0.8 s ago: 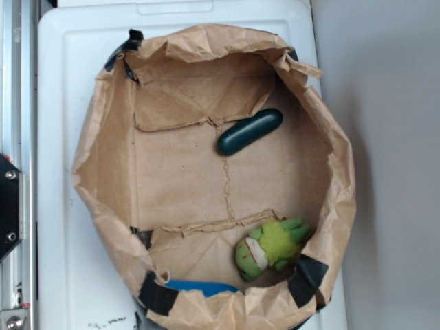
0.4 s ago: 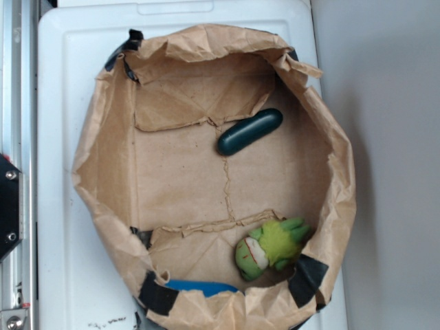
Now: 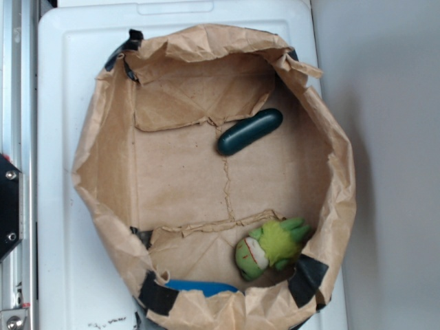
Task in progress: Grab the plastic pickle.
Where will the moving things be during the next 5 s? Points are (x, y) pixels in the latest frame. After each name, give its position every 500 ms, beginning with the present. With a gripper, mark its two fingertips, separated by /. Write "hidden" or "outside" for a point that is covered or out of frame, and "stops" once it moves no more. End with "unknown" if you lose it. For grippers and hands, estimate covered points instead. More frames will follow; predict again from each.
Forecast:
black robot gripper: outside outside (96, 180)/(109, 230) (152, 114)/(167, 163) (184, 107)/(199, 155) (227, 104)/(246, 150) (270, 100)/(292, 146) (262, 104)/(283, 148) (254, 108)/(273, 150) (245, 113)/(261, 150) (237, 124)/(247, 151)

